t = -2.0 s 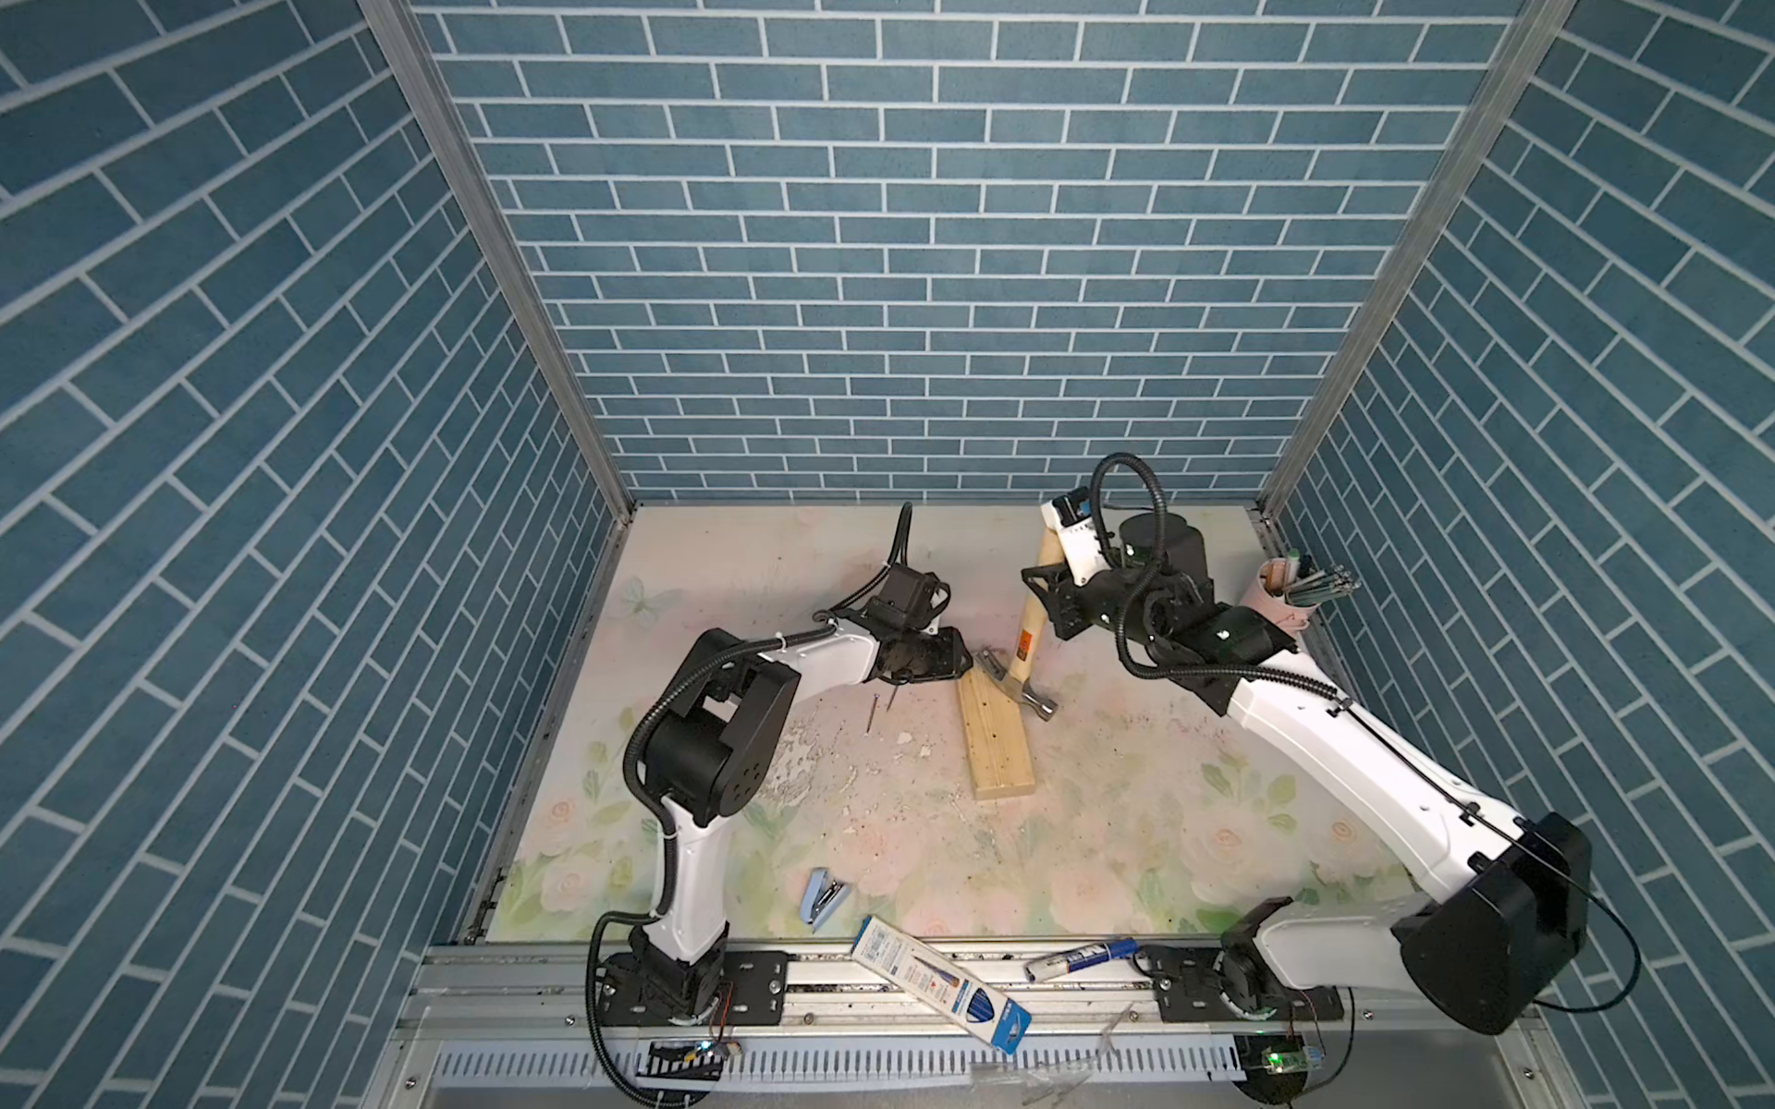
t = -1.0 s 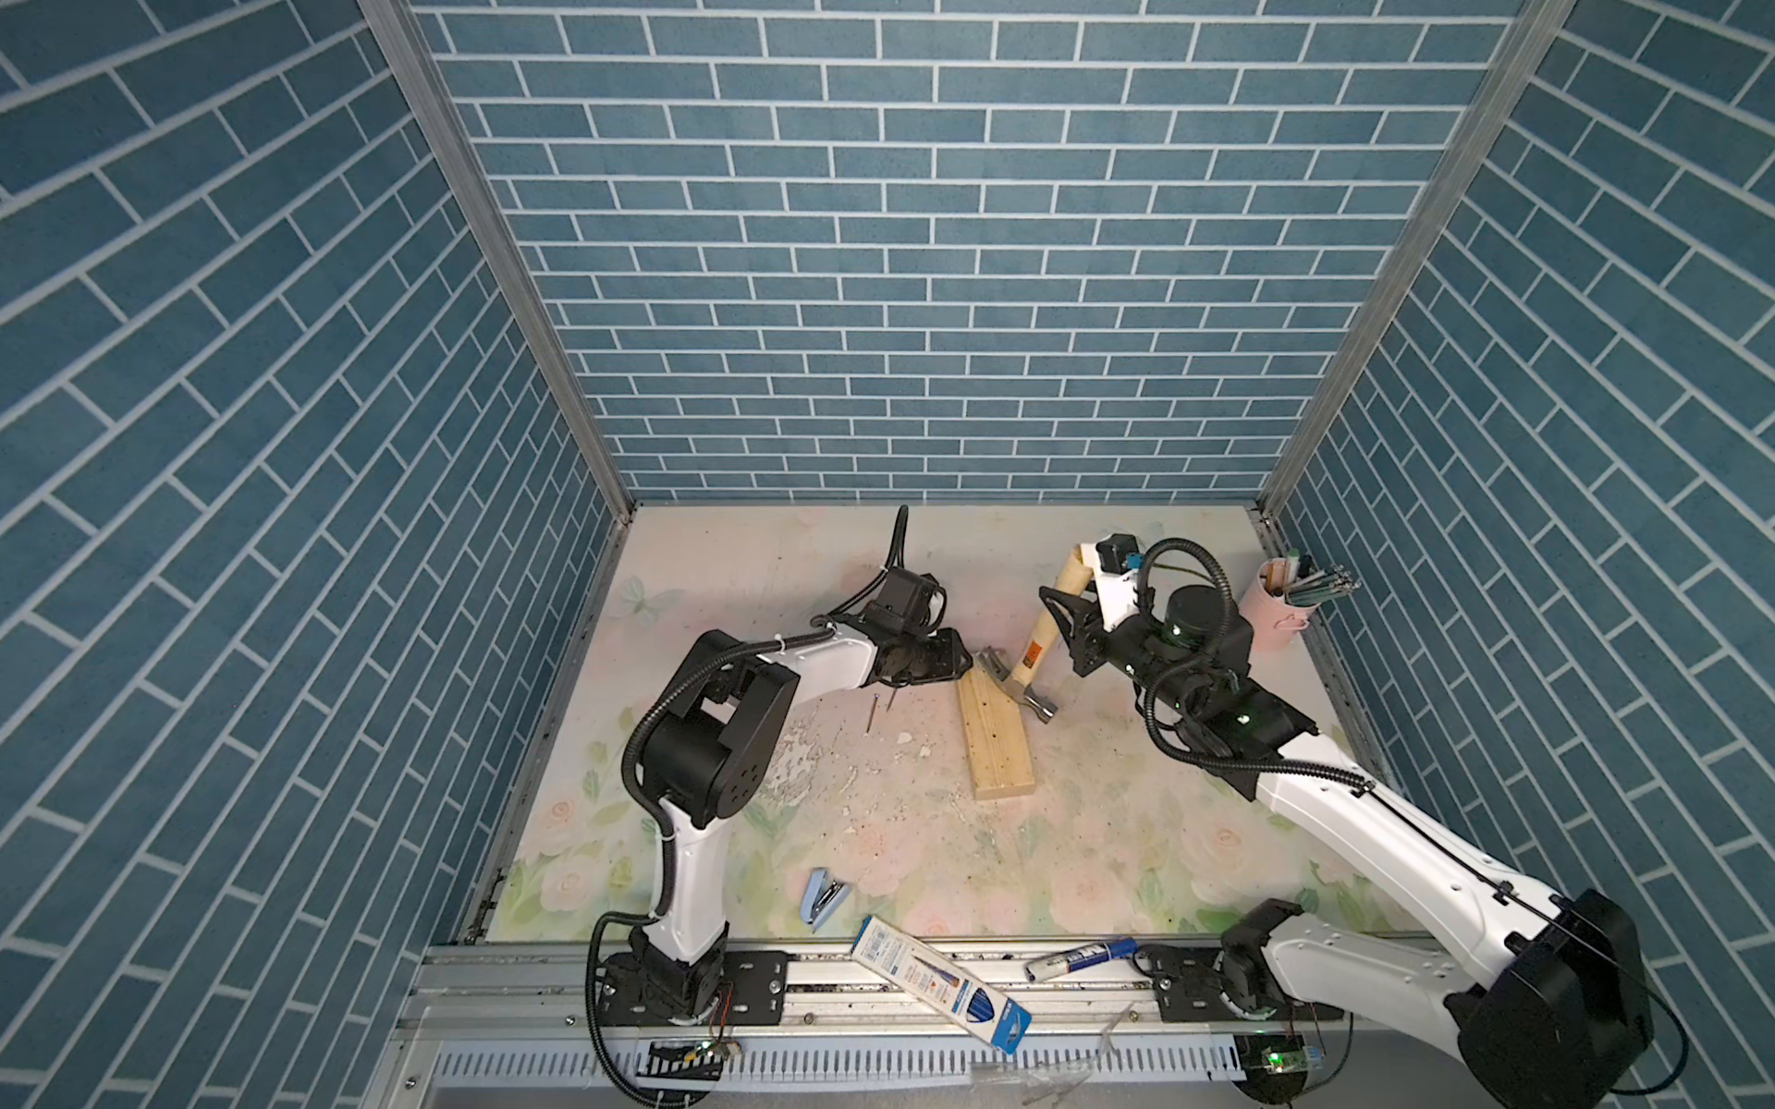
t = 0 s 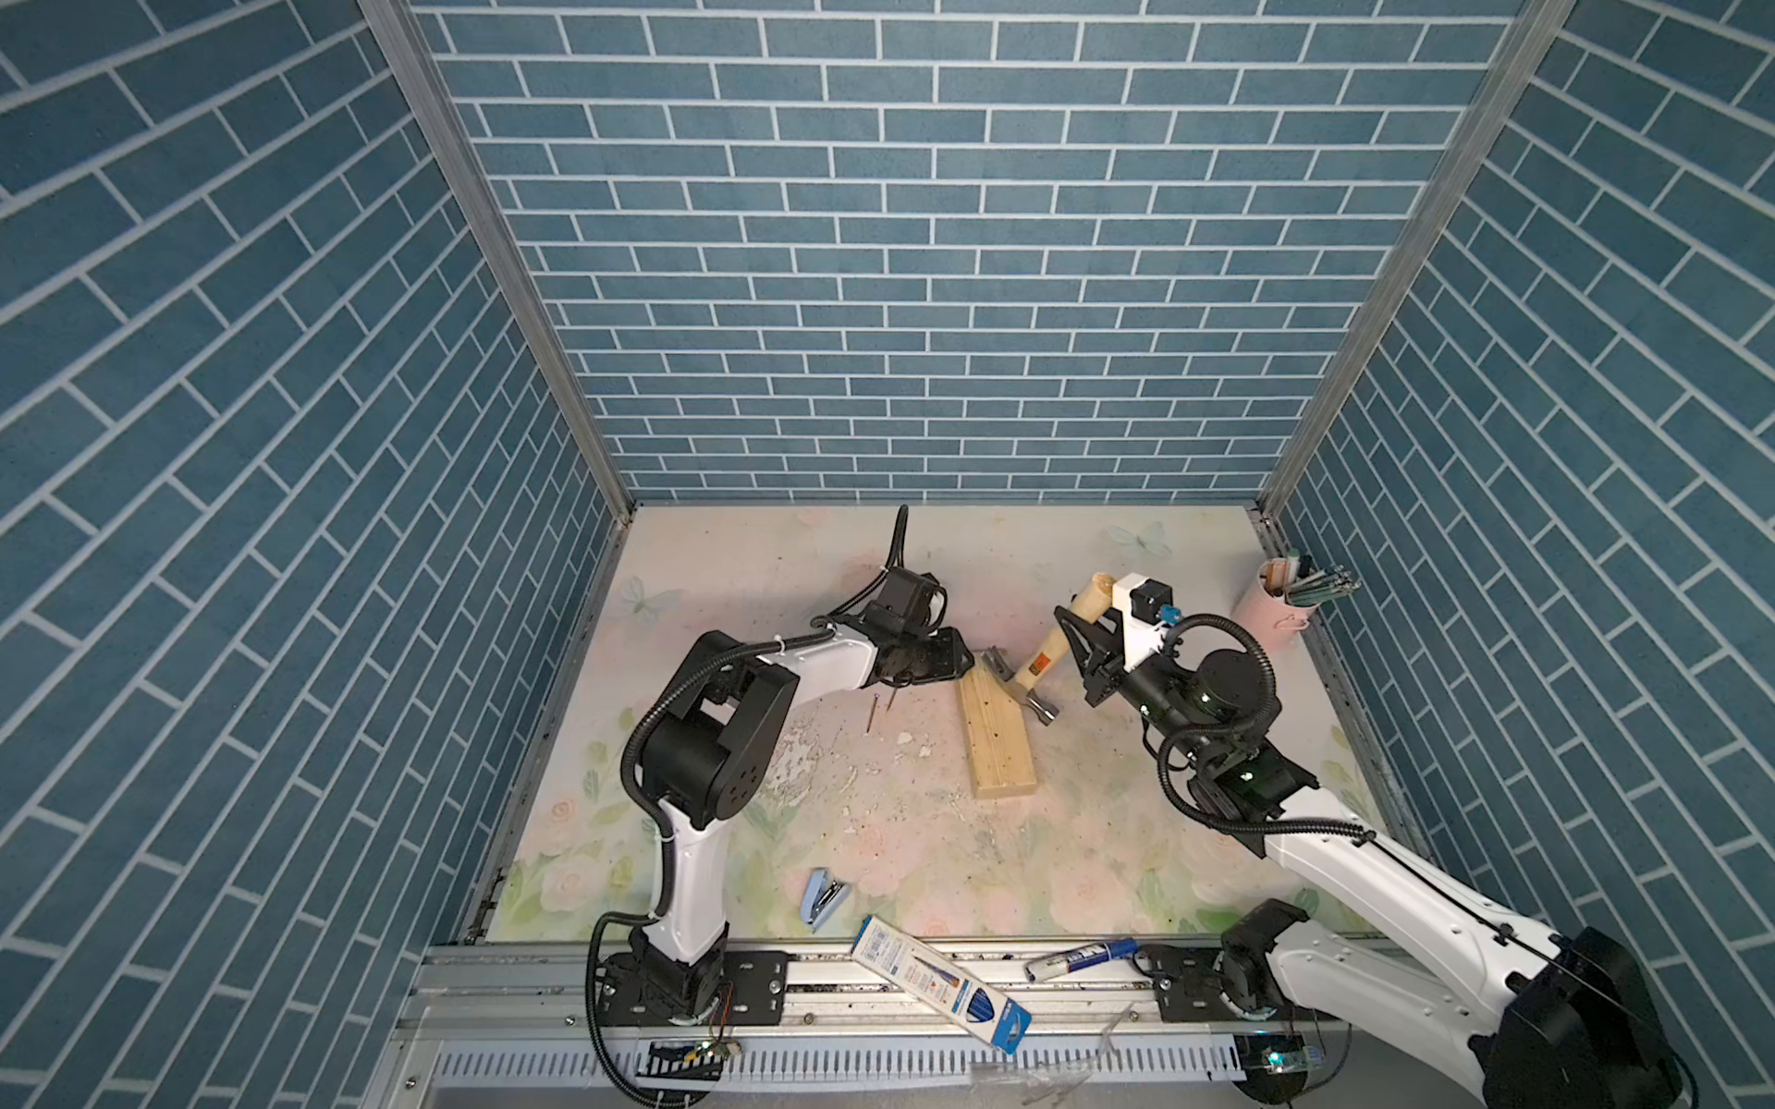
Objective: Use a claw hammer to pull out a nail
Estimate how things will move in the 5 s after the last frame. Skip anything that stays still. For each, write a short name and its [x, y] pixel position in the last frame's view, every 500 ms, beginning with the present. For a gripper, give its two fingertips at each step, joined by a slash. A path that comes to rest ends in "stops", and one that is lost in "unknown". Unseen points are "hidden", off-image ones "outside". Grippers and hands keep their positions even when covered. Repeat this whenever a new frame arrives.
claw hammer with wooden handle: [1054, 646] [1062, 652] [1067, 651] [1068, 646] [1062, 624] [1071, 607] [1071, 596] [1073, 580] [1060, 581] stops
robot's left gripper: [951, 667]/[972, 664] [950, 669]/[970, 666] [950, 669]/[970, 666] [950, 669]/[970, 666] [950, 669]/[970, 666] [926, 678]/[949, 678] [905, 667]/[930, 673] [894, 668]/[920, 678] [903, 661]/[932, 682] [917, 657]/[943, 679] [922, 645]/[947, 667]
robot's right gripper: [1055, 614]/[1068, 606] [1061, 625]/[1073, 616] [1077, 623]/[1091, 616] [1070, 611]/[1084, 605] [1070, 582]/[1084, 575] [1075, 554]/[1089, 549] [1078, 530]/[1090, 528] [1100, 505]/[1107, 510] [1088, 510]/[1091, 515] [1082, 512]/[1085, 516] [1073, 514]/[1075, 518]

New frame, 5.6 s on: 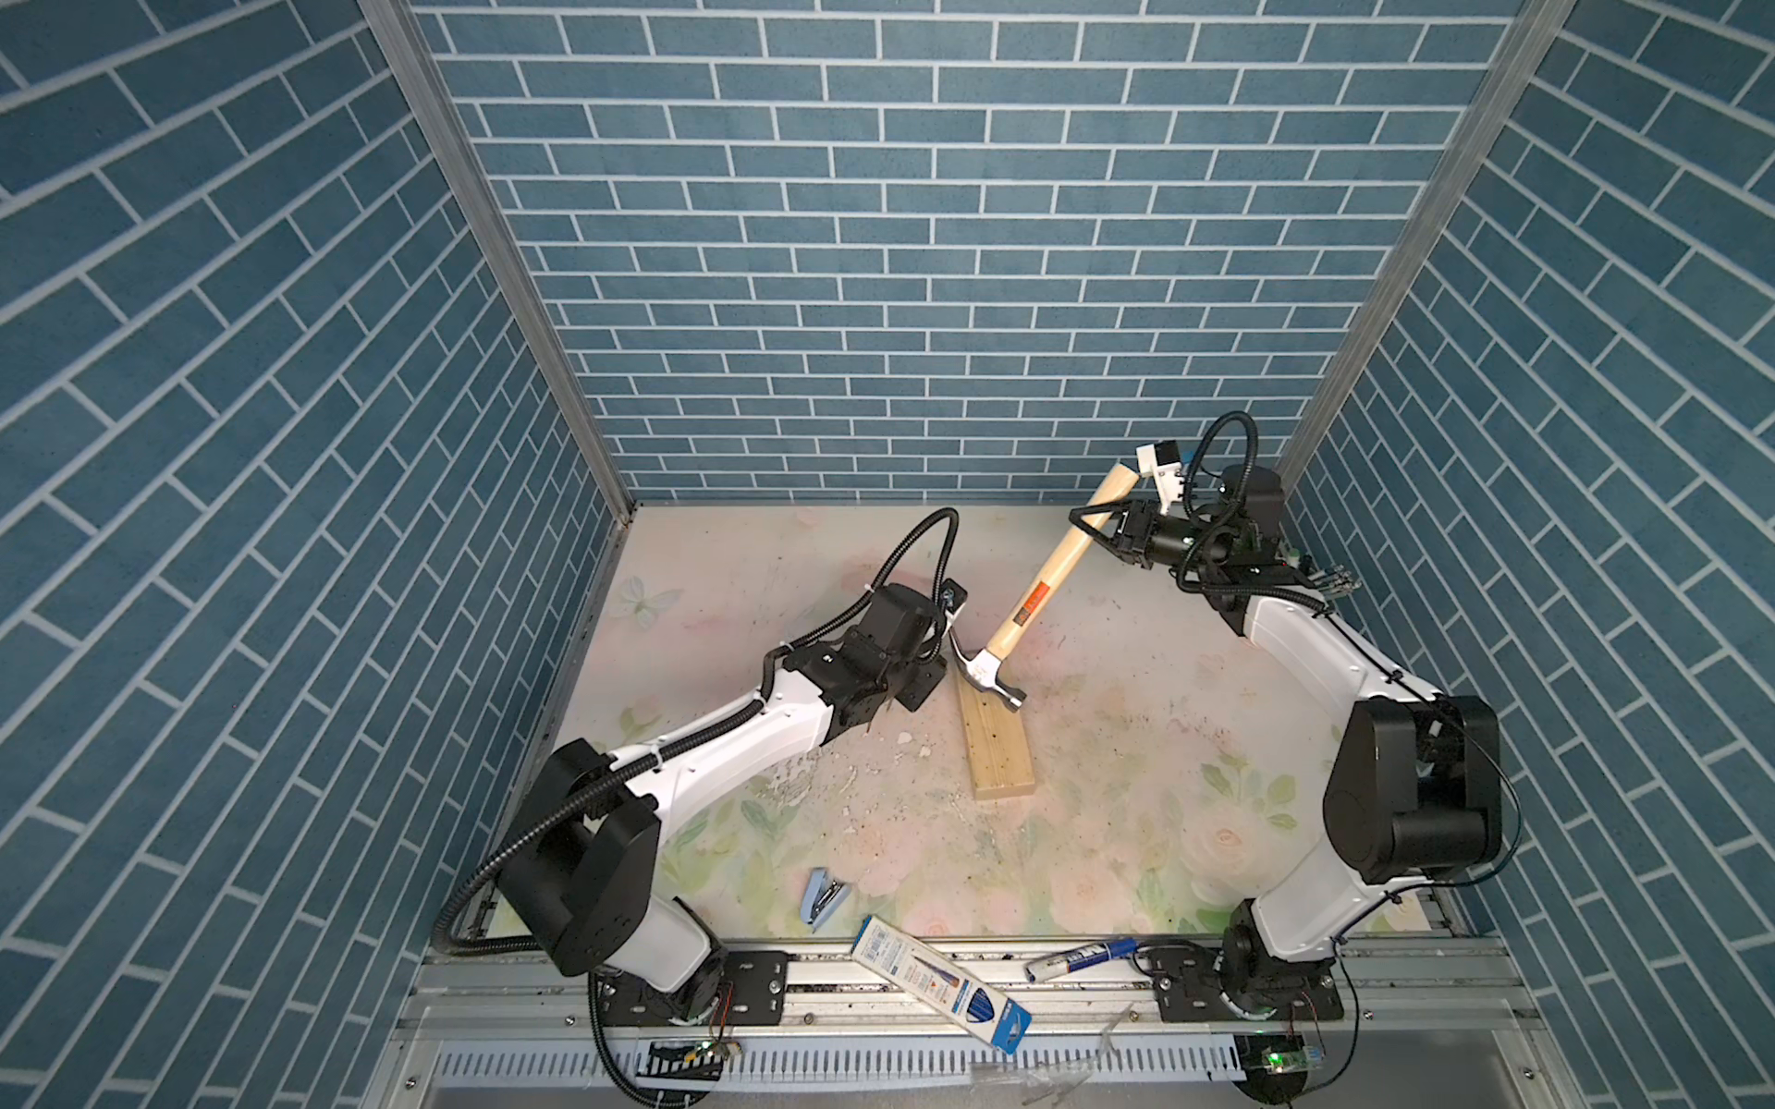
robot's left gripper: [912, 640]/[935, 660] [922, 644]/[938, 659] [931, 650]/[943, 661] [938, 650]/[945, 657] [937, 645]/[951, 658] [936, 651]/[950, 664] [939, 665]/[946, 673] [944, 659]/[947, 662] [947, 654]/[949, 655] [931, 635]/[932, 637] [869, 657]/[871, 658]

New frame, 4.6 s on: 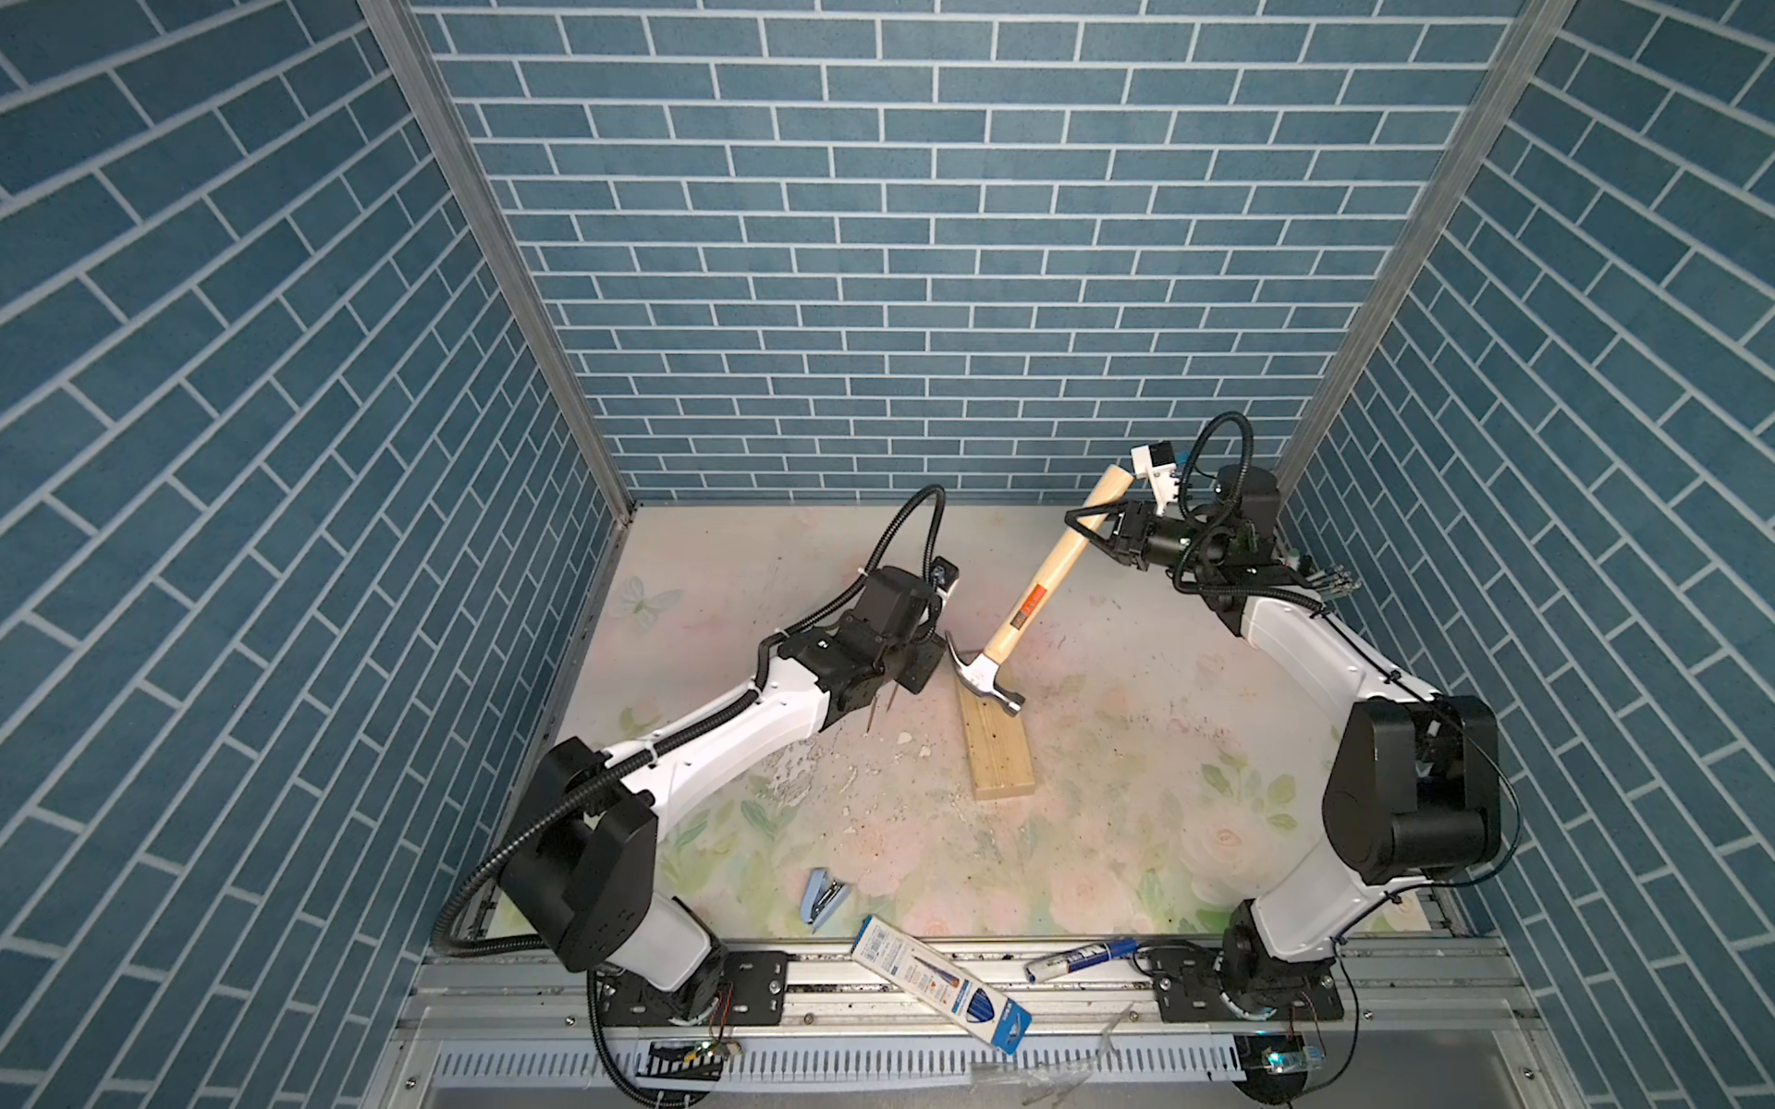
claw hammer with wooden handle: [1046, 585] [1043, 593] [1045, 596] [1048, 605] [1047, 610] [1045, 611] [1041, 613] [1027, 615] [1011, 619] stops
robot's left gripper: [922, 632]/[924, 633] [862, 664]/[864, 665] [859, 698]/[861, 699] [858, 707]/[860, 708] [857, 711]/[863, 712] [853, 708]/[867, 711] [864, 656]/[892, 662] [921, 645]/[954, 663] [949, 651]/[981, 676] stops
robot's right gripper: [1068, 516]/[1071, 520] [1061, 527]/[1065, 531] [1058, 527]/[1066, 529] [1055, 550]/[1067, 550] [1055, 556]/[1067, 556] [1054, 557]/[1066, 557] [1049, 557]/[1061, 557] [1033, 561]/[1044, 561] [1012, 568]/[1023, 567] [998, 567]/[1008, 566] [996, 560]/[1006, 559]

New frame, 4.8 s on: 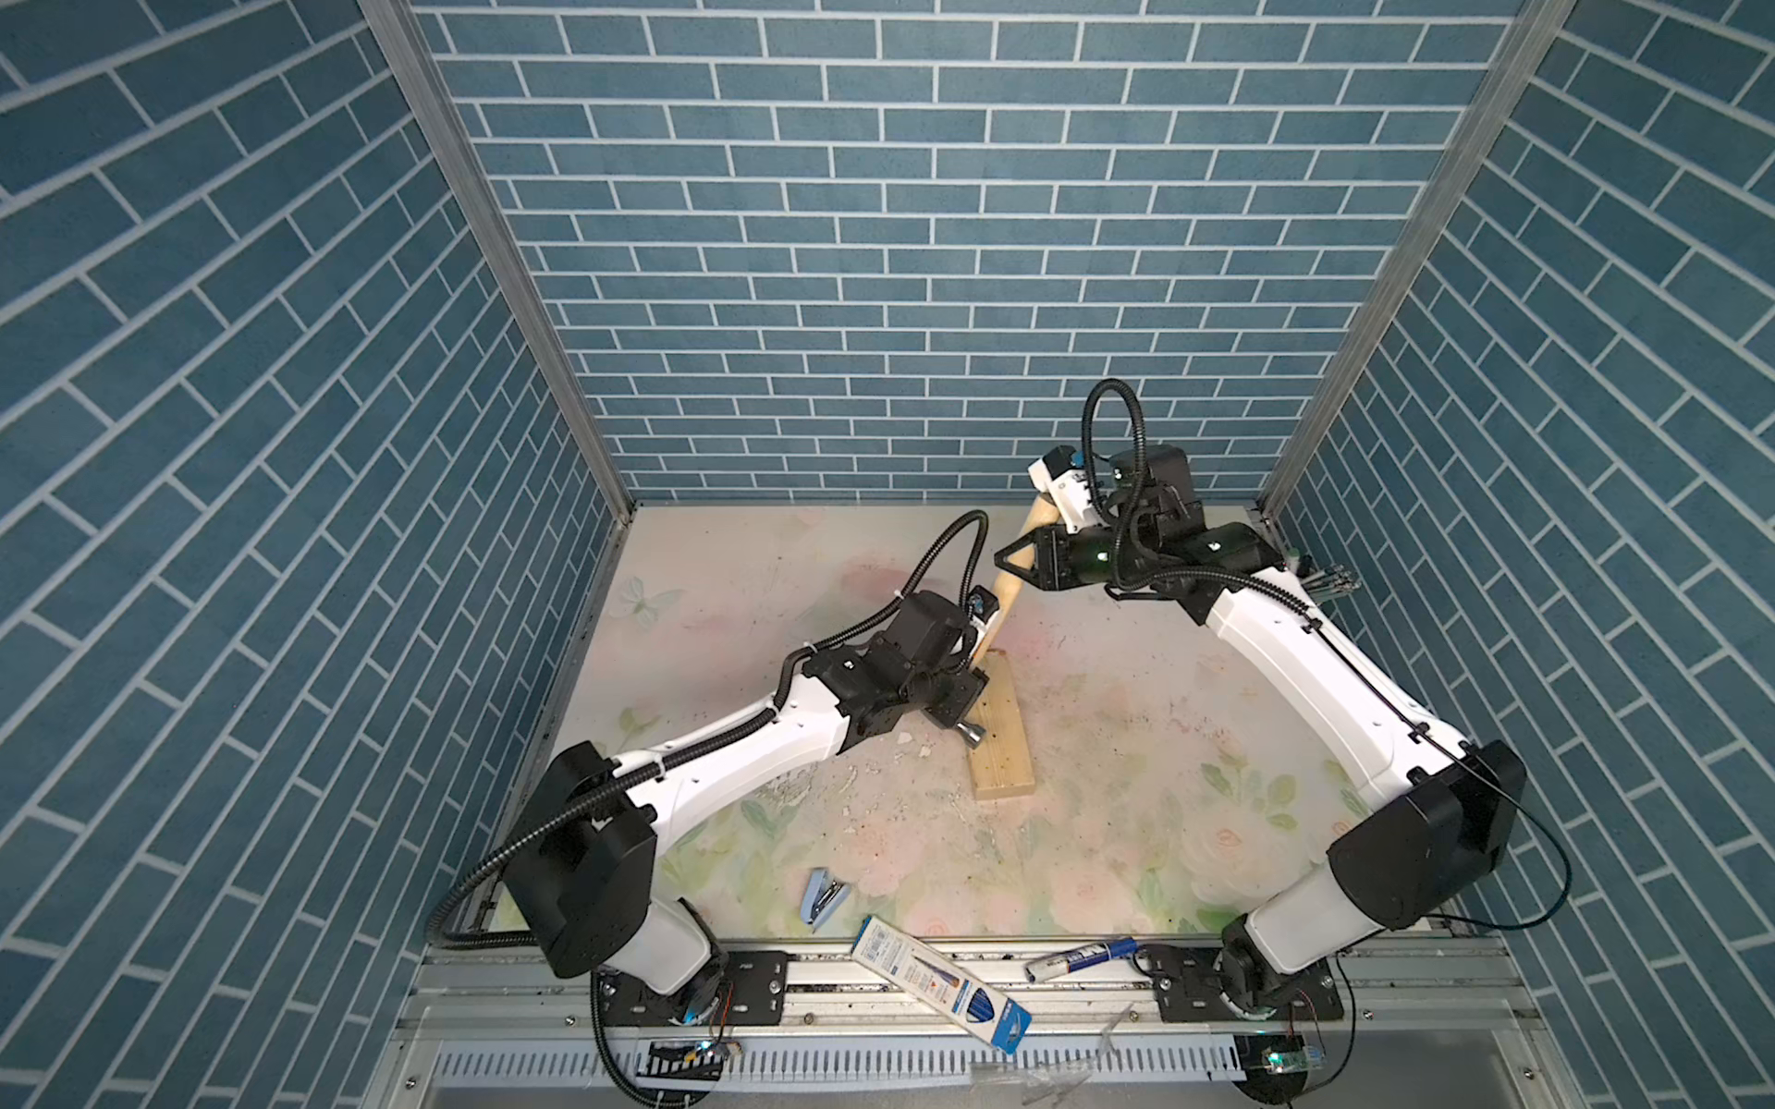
claw hammer with wooden handle: [998, 613] [998, 613] [998, 613] [998, 613] [998, 613] [998, 613] [996, 613] [962, 633] [910, 650] [842, 667] [824, 674]
robot's left gripper: [953, 657]/[984, 682] [952, 659]/[981, 682] [954, 660]/[980, 681] [956, 660]/[981, 680] [961, 662]/[979, 676] [961, 662]/[979, 676] [958, 664]/[975, 678] [928, 679]/[946, 692] [882, 693]/[901, 703] [822, 714]/[843, 719] [807, 725]/[828, 728]
robot's right gripper: [996, 560]/[1006, 558] [994, 561]/[1005, 560] [994, 561]/[1005, 560] [994, 561]/[1005, 559] [994, 560]/[1004, 558] [994, 560]/[1004, 558] [984, 559]/[1002, 558] [995, 540]/[1017, 540] [1036, 515]/[1058, 517] [1037, 531]/[1059, 535] [1038, 541]/[1060, 545]

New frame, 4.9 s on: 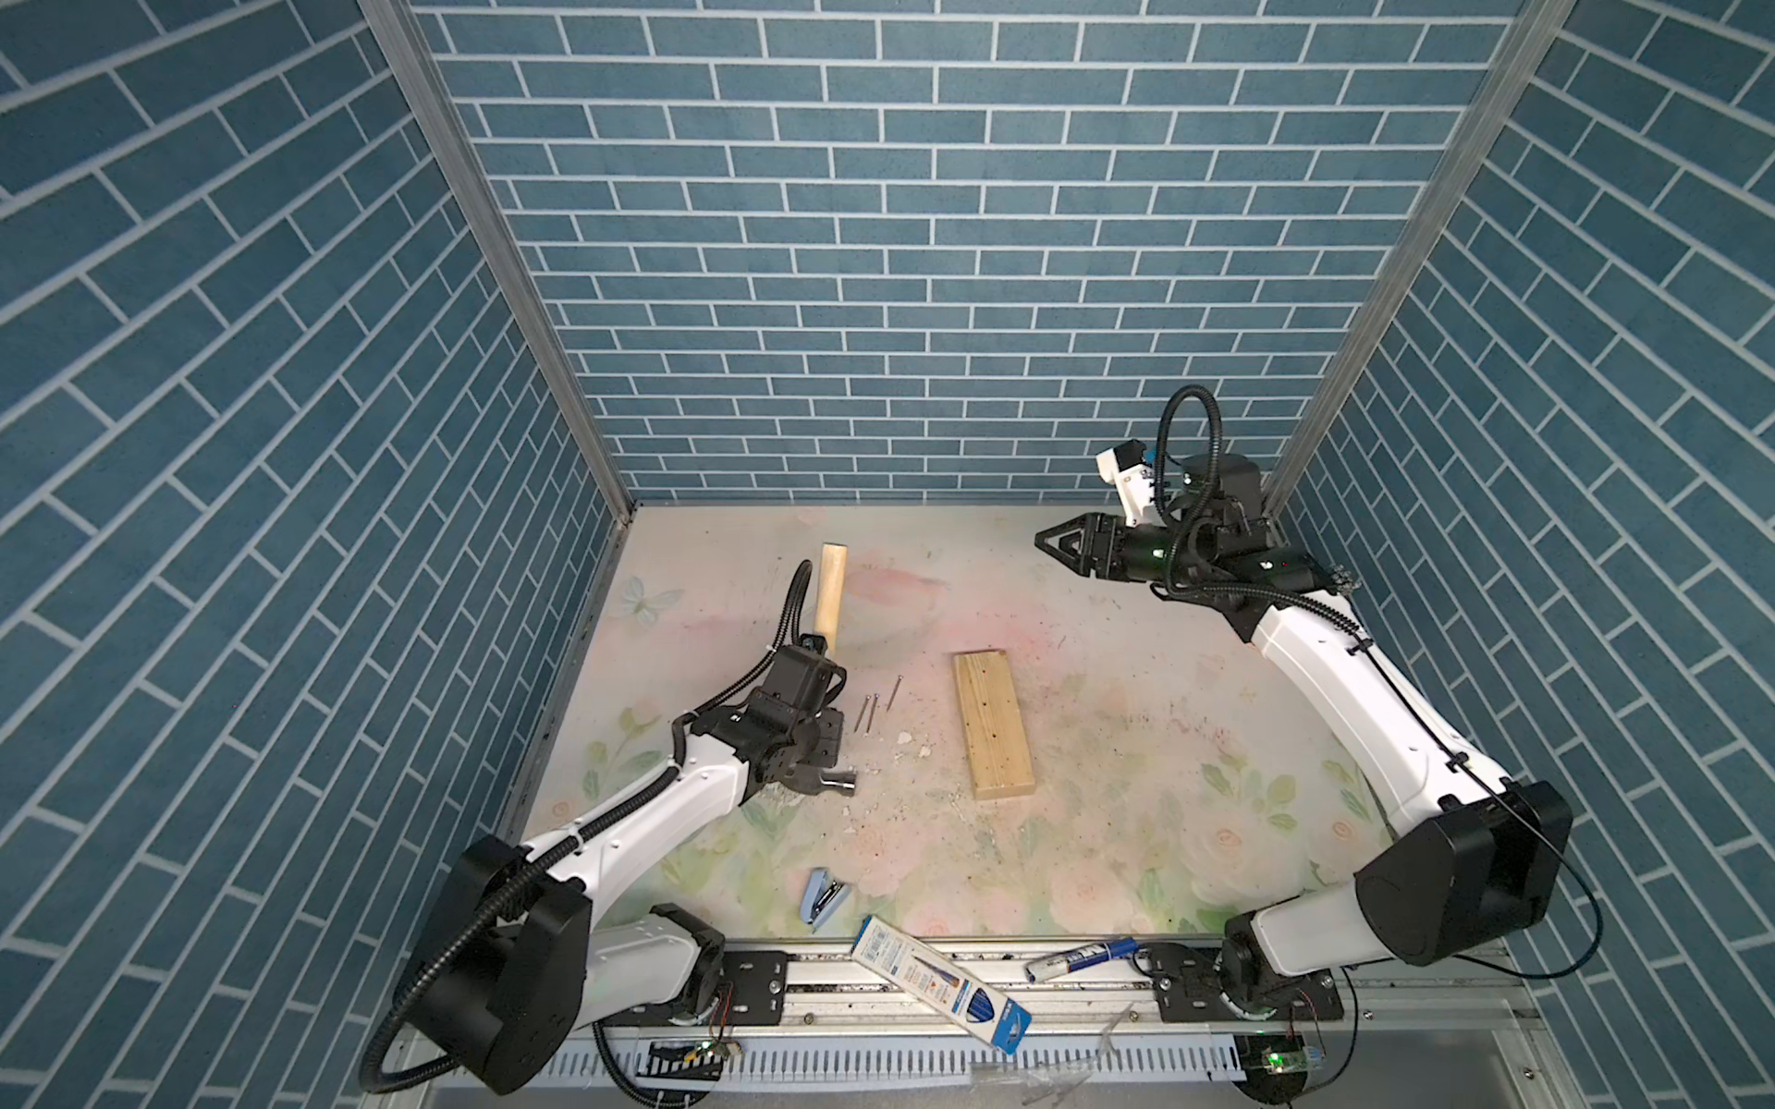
robot's left gripper: [807, 723]/[829, 727] [808, 725]/[829, 728] [808, 723]/[829, 725] [805, 729]/[826, 730] [805, 733]/[826, 733] [805, 736]/[826, 736] [806, 736]/[826, 737] [800, 733]/[832, 734] [793, 674]/[849, 672] [770, 644]/[837, 636] [727, 648]/[794, 631]
robot's right gripper: [1038, 539]/[1060, 543] [1039, 541]/[1060, 546] [1038, 553]/[1060, 558] [1038, 555]/[1061, 560] [1037, 558]/[1059, 563] [1037, 558]/[1059, 563] [1037, 561]/[1058, 566] [1037, 562]/[1058, 567] [1047, 571]/[1071, 578] [1076, 590]/[1117, 604] [1112, 614]/[1160, 626]

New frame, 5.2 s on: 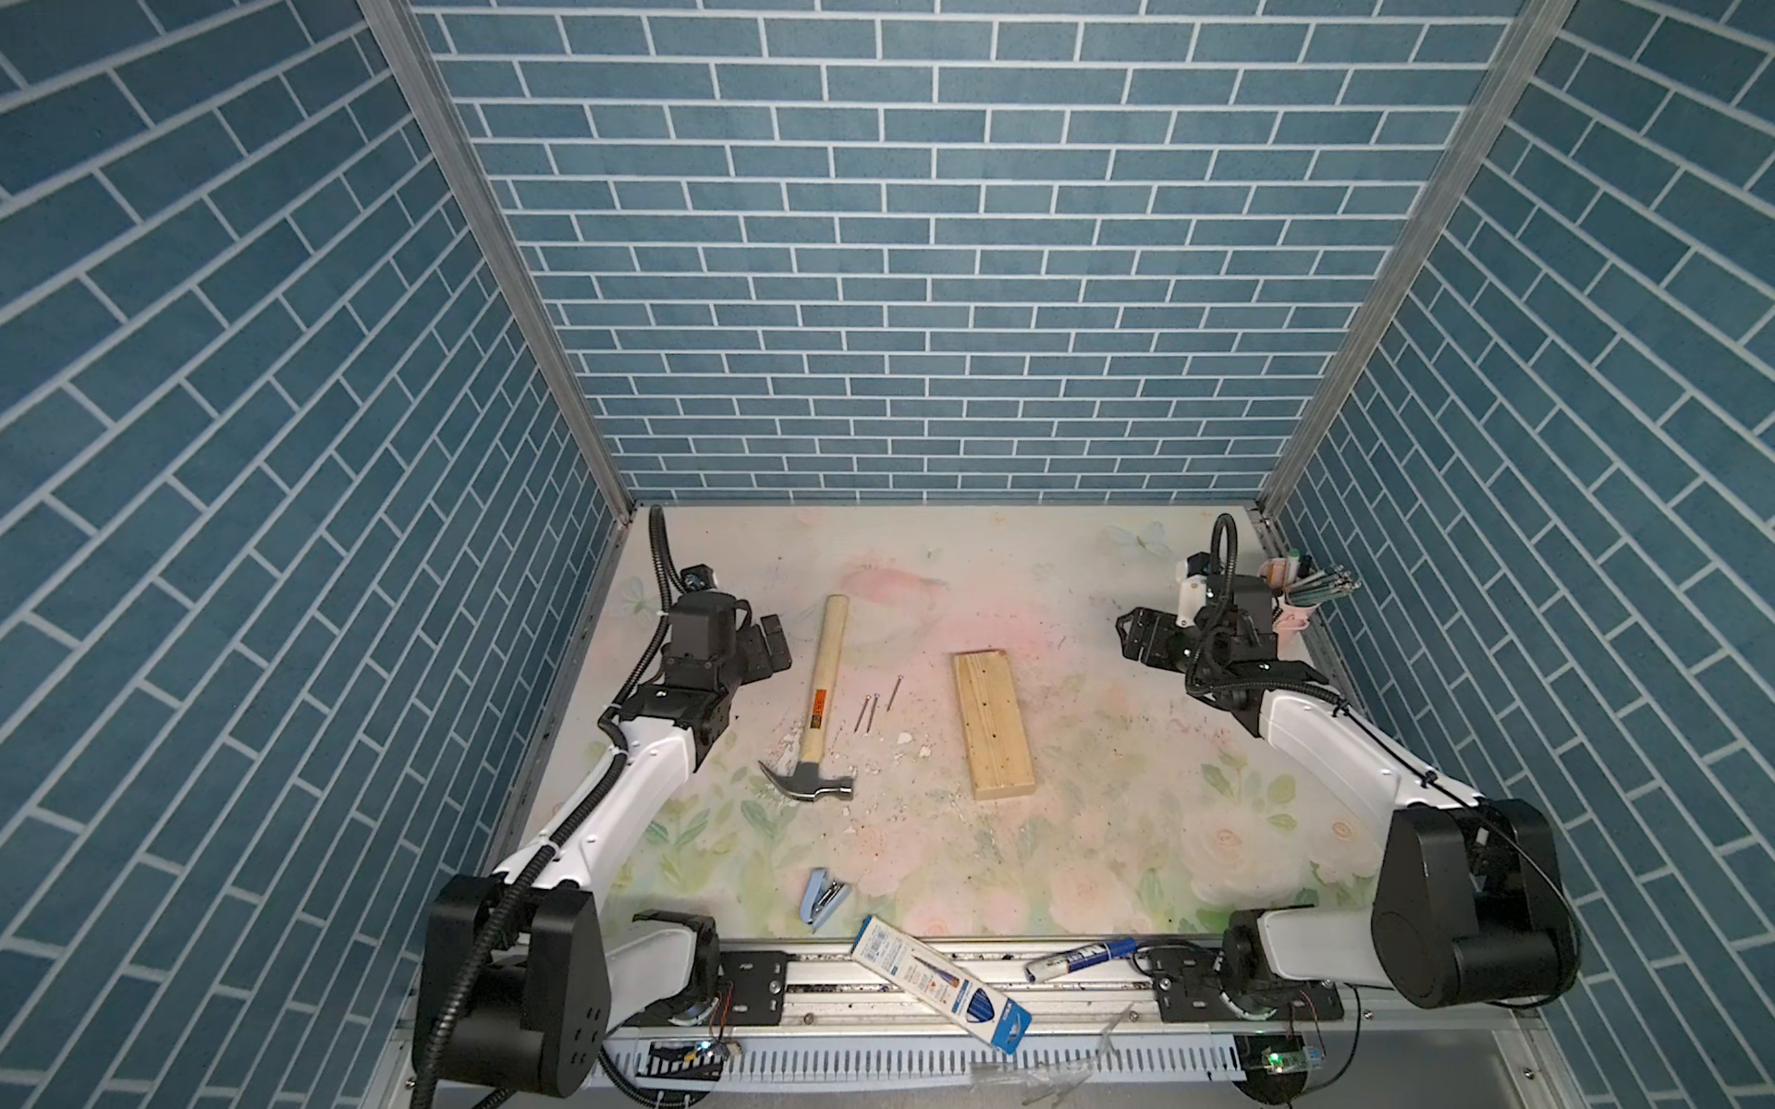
robot's left gripper: [707, 645]/[775, 627] [664, 660]/[735, 647] [699, 658]/[765, 659] [703, 648]/[769, 651] stops
robot's right gripper: [1120, 623]/[1170, 633] [1143, 623]/[1197, 631] [1163, 643]/[1220, 646] [1183, 659]/[1238, 663] [1165, 657]/[1228, 658] stops

